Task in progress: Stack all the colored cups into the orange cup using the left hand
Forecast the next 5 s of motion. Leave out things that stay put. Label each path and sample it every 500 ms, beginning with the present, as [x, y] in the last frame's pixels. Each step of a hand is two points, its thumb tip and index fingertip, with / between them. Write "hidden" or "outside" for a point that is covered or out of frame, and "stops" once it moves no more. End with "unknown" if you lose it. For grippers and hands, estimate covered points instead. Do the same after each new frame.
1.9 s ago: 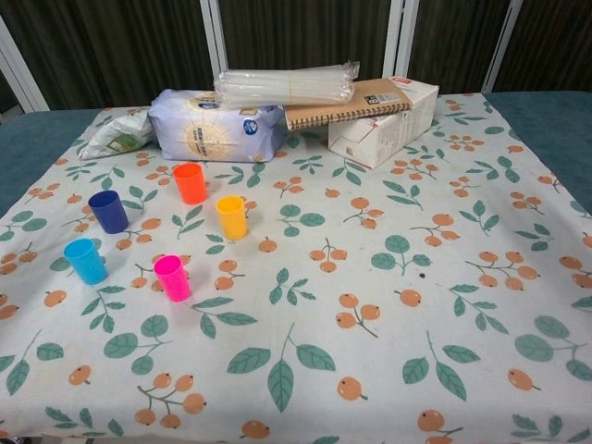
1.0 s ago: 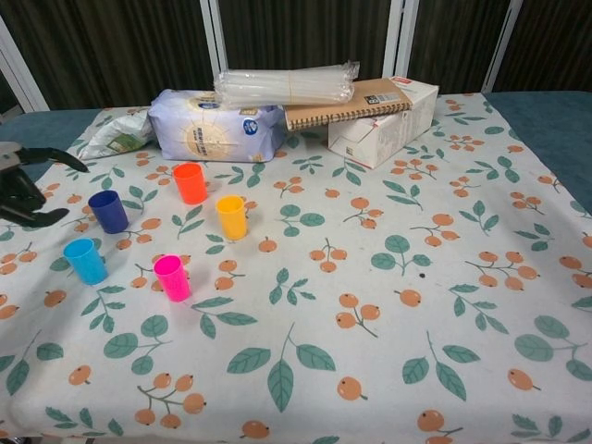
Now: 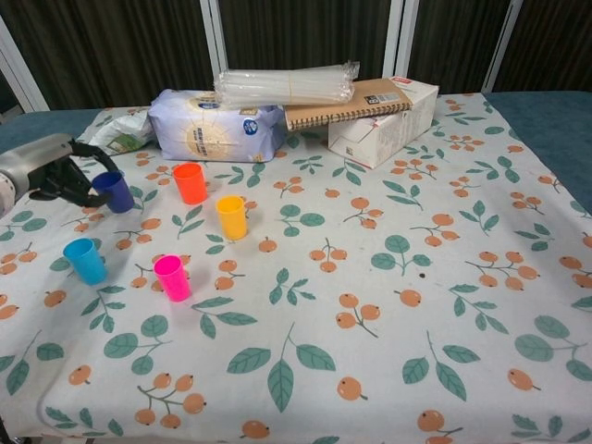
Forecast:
dark blue cup: [114, 192] [158, 135] [167, 156] [188, 180] [189, 182] hidden hidden [189, 182] stops
yellow cup: [232, 217] [232, 217] [232, 217] [232, 217] [232, 217] [232, 218] [225, 200] [204, 172] [183, 156] [186, 175] [188, 183]
five-fingered robot hand: [110, 196]/[119, 174] [156, 139]/[159, 116] [167, 161]/[172, 139] [181, 168]/[180, 117] [214, 204]/[222, 145] [232, 228]/[243, 201] [226, 208]/[232, 181] [206, 178]/[207, 153] [185, 162]/[185, 138] [177, 179]/[182, 142] [132, 214]/[146, 160]

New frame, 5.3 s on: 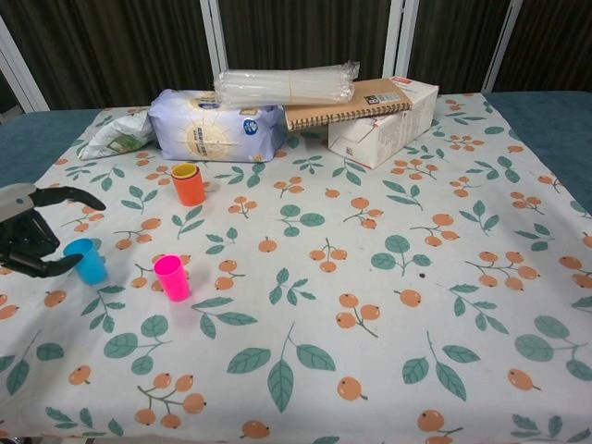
dark blue cup: [189, 182] [189, 182] [189, 182] [189, 182] [186, 183] [180, 185] stops
yellow cup: [188, 183] [188, 183] [188, 183] [188, 183] [186, 183] [179, 185] [175, 187] stops
light blue cup: [86, 261] [87, 258] [103, 212] [146, 152] [176, 157] [174, 172] [175, 185] stops
pink cup: [172, 278] [172, 278] [172, 278] [172, 278] [172, 278] [172, 278] [172, 278] [172, 278] [174, 279] [173, 280] [171, 263]
orange cup: [189, 185] [189, 185] [189, 185] [189, 185] [187, 185] [181, 186] [176, 188] stops
five-fingered robot hand: [82, 256]/[105, 208] [87, 266]/[102, 241] [107, 219]/[117, 200] [152, 157]/[157, 137] [182, 161]/[183, 139] [181, 170]/[182, 136] [163, 202]/[172, 141] [113, 274]/[140, 198] [152, 305]/[174, 258] [173, 298]/[188, 269] [178, 271]/[189, 254]

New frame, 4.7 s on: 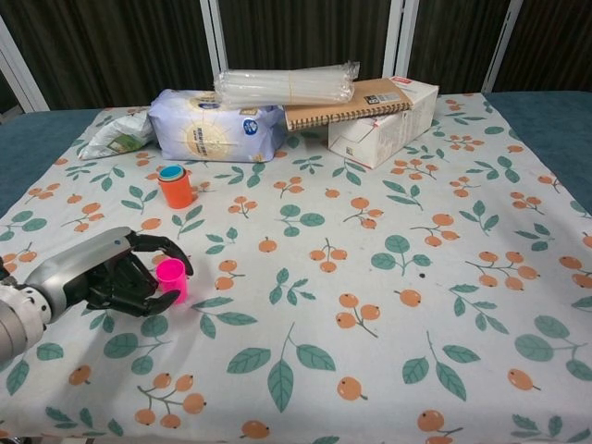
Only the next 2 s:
pink cup: [173, 281] [170, 251] [168, 144] [169, 157] [179, 183]
five-fingered robot hand: [179, 292]/[191, 274] [178, 256]/[187, 241] [178, 146]/[180, 133] [178, 158]/[177, 142] [183, 176]/[185, 145]

